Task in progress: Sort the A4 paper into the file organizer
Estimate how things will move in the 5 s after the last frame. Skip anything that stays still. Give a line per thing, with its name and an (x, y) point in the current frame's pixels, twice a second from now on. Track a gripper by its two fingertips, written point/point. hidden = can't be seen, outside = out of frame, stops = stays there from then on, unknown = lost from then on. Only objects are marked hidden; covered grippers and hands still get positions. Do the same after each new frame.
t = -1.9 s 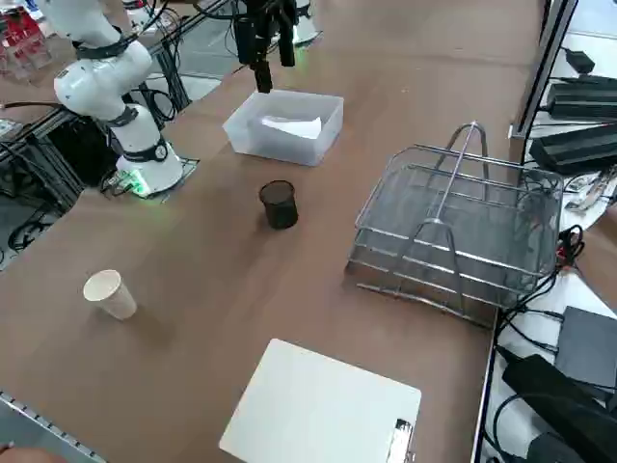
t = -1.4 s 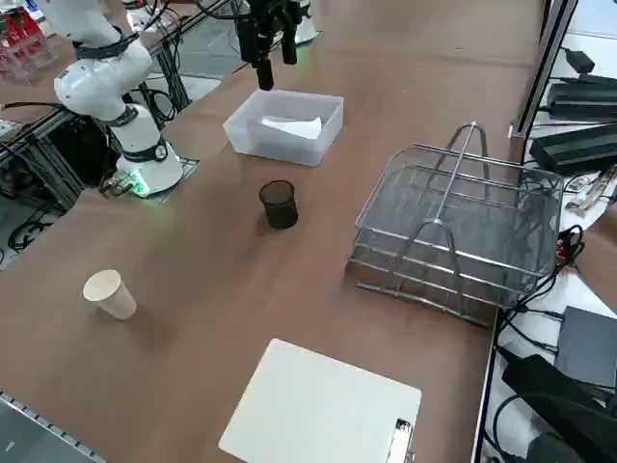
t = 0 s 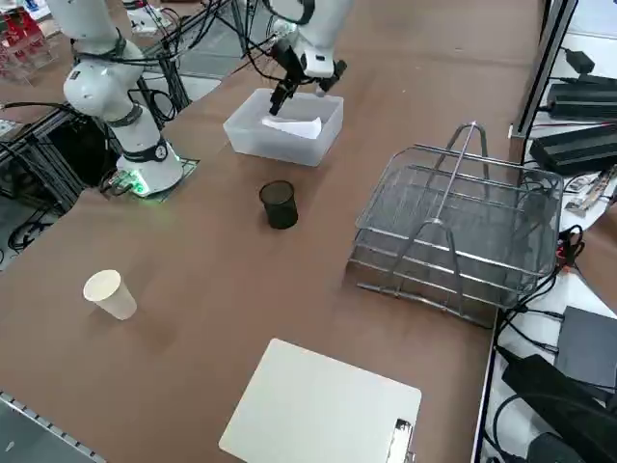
white A4 paper sheet: (289, 131) (289, 131) (289, 132) (289, 132) (289, 133) (294, 121) (312, 107) (364, 97) (417, 87) (432, 124) (436, 176)
gripper: (274, 113)/(290, 96) (266, 124)/(280, 109) (263, 131)/(276, 118) (265, 132)/(272, 124) (265, 128)/(267, 126) (269, 110)/(269, 110) (291, 80)/(291, 80) (331, 68)/(331, 68) (369, 79)/(369, 79) (380, 110)/(380, 109) (372, 139)/(372, 138)

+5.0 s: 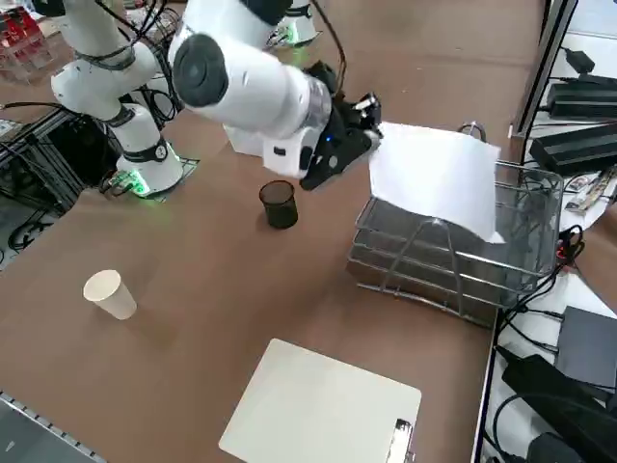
white A4 paper sheet: (436, 176) (437, 170) (428, 176) (414, 187) (425, 197) (444, 206) (454, 211) stops
gripper: (372, 139)/(372, 138) (369, 133)/(369, 132) (360, 136)/(360, 136) (347, 155)/(348, 154) (357, 163)/(357, 163) (386, 167)/(387, 167) (403, 163)/(404, 163) (397, 167)/(406, 166) (371, 162)/(406, 157) (335, 144)/(375, 126) (324, 133)/(356, 104)

